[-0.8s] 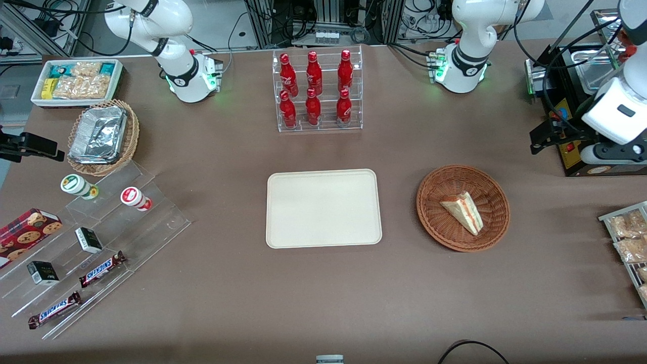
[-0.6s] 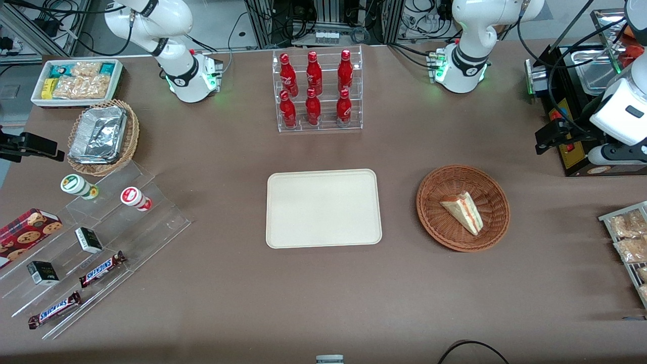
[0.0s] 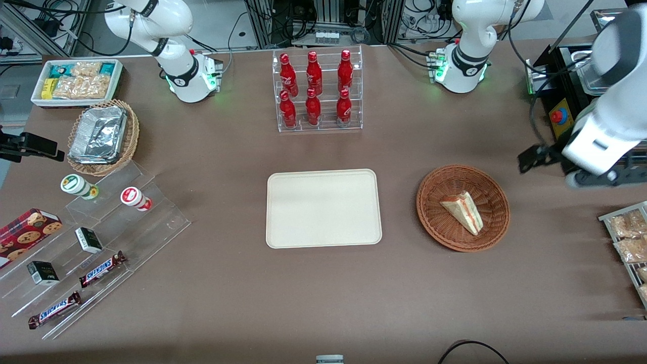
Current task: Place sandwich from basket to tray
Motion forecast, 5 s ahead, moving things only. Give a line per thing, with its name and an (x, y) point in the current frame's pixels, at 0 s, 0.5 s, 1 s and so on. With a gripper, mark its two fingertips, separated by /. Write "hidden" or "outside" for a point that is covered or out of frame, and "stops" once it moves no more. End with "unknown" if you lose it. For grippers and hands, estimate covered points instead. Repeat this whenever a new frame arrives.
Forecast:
triangular sandwich: (463, 212) (463, 212) (463, 212) (463, 212) (463, 212) (451, 212) (430, 212) (366, 215) (334, 215) (328, 213) (327, 212)
gripper: (523, 168)/(562, 166) (480, 201)/(507, 190) (459, 208)/(480, 193) (455, 207)/(475, 192) (451, 210)/(468, 197) (464, 208)/(471, 204) (423, 198)/(428, 196) (351, 196)/(357, 195) (329, 204)/(334, 204) (323, 200)/(328, 200) (314, 203)/(335, 203)

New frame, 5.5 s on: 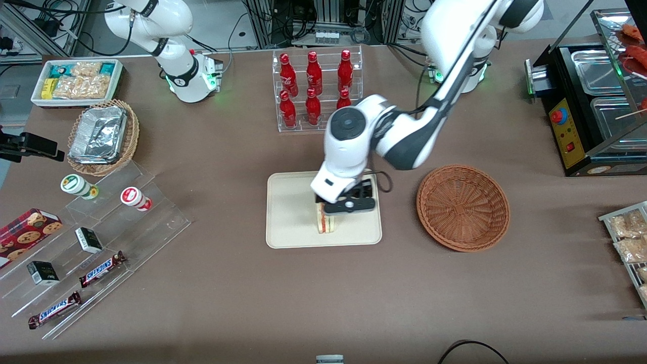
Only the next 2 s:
gripper: (329, 206)/(359, 202) (393, 211)/(427, 201) (478, 192)/(516, 183) (517, 159)/(560, 156) (532, 139)/(576, 139)

